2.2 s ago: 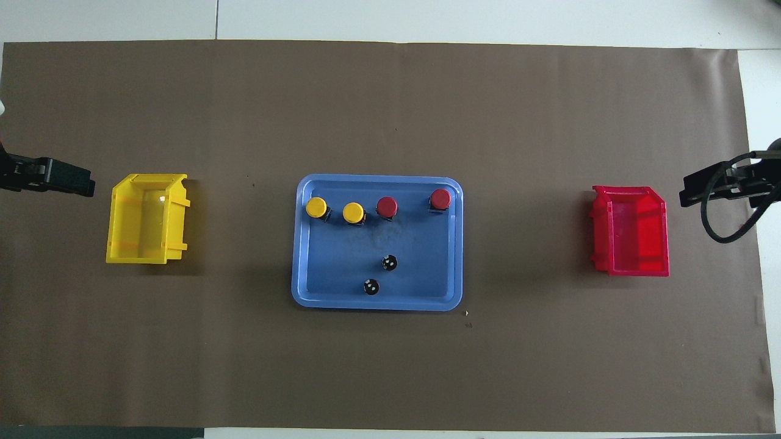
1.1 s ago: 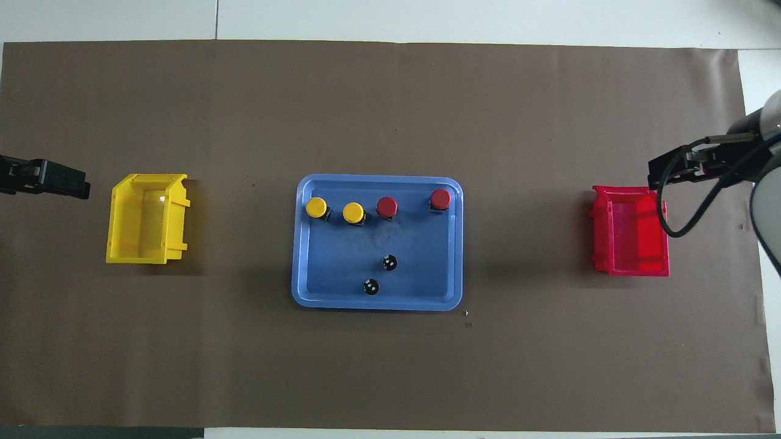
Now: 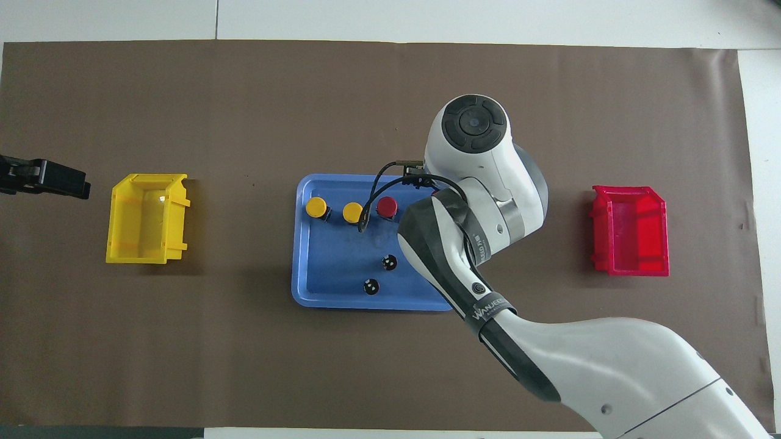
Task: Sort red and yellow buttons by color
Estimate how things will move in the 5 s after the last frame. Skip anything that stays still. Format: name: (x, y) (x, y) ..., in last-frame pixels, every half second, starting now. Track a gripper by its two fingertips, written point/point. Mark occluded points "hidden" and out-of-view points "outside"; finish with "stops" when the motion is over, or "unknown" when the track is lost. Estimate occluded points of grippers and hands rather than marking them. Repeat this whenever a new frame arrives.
red button: hidden (439, 199) hidden (638, 217) (633, 233) (630, 245) (630, 251) stops
yellow button: (317, 209) (317, 209) (317, 209) (317, 209) hidden hidden hidden (232, 196) (118, 209) (138, 227) (143, 232)
robot's left gripper: (83, 187)/(15, 183) (83, 187)/(15, 183) (94, 175)/(25, 173) (288, 207)/(239, 215) (334, 214)/(296, 220) (330, 205)/(300, 210) (325, 202)/(306, 206) (243, 180)/(219, 182) (116, 197)/(93, 202) (144, 219)/(125, 225) (152, 225)/(131, 232)
robot's right gripper: (462, 188)/(422, 185) (458, 198)/(432, 196) (477, 179)/(456, 179) (657, 198)/(635, 201) (657, 228)/(637, 232) (648, 241)/(629, 245) (643, 246)/(625, 251) (651, 246)/(627, 253) (646, 199)/(608, 210) (417, 185)/(377, 186) (402, 191)/(367, 190)

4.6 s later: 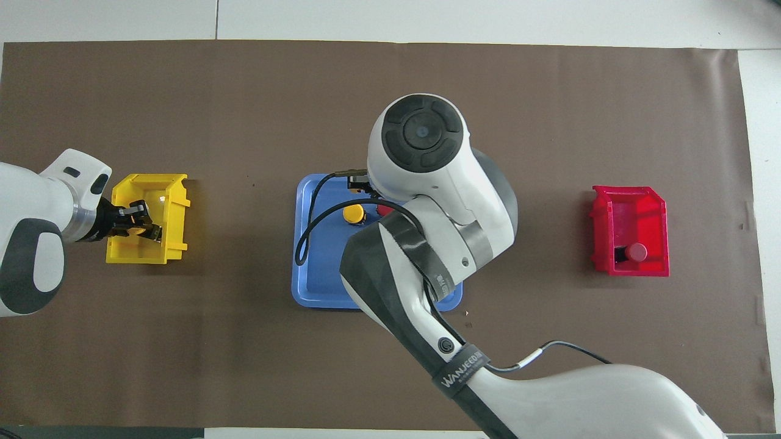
red button: (387, 207) hidden hidden hidden (536, 182) (637, 197) (633, 208) (631, 215) stops
yellow button: (354, 213) (354, 213) (354, 213) (354, 213) (354, 213) (354, 213) hidden hidden hidden (145, 176) (133, 198)
robot's left gripper: (149, 222)/(130, 228) (153, 225)/(130, 233) (125, 200)/(83, 208) (25, 199)/outside (157, 195)/(95, 183) (342, 212)/(294, 208) (371, 205)/(332, 206) (359, 214)/(338, 215) (316, 190)/(294, 192) (130, 168)/(105, 169) (137, 191)/(114, 192)
robot's right gripper: (404, 186)/(366, 186) (402, 192)/(368, 192) (406, 204)/(377, 204) (408, 198)/(387, 198) (615, 165)/(592, 169) (663, 187)/(642, 192) (649, 203)/(630, 208) (642, 209)/(621, 215) (698, 191)/(648, 204) (764, 193)/(700, 200) (774, 194)/(709, 199)

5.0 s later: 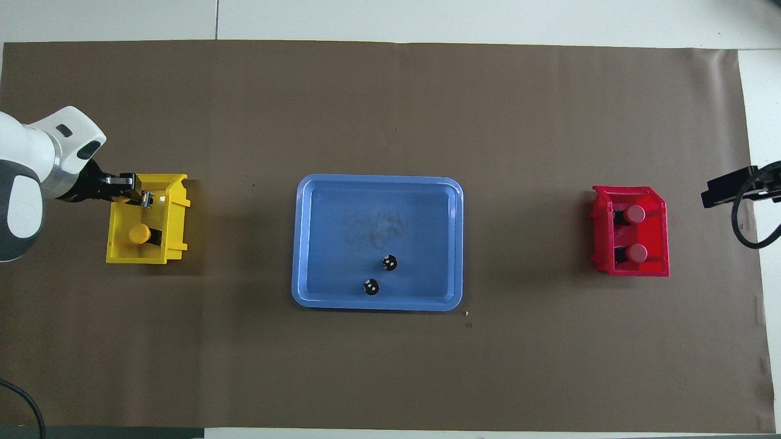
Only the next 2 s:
robot's left gripper: (136, 191)/(114, 192) (157, 199)/(136, 199) (157, 196)/(133, 196) (140, 180)/(106, 181) (87, 159)/(23, 158)

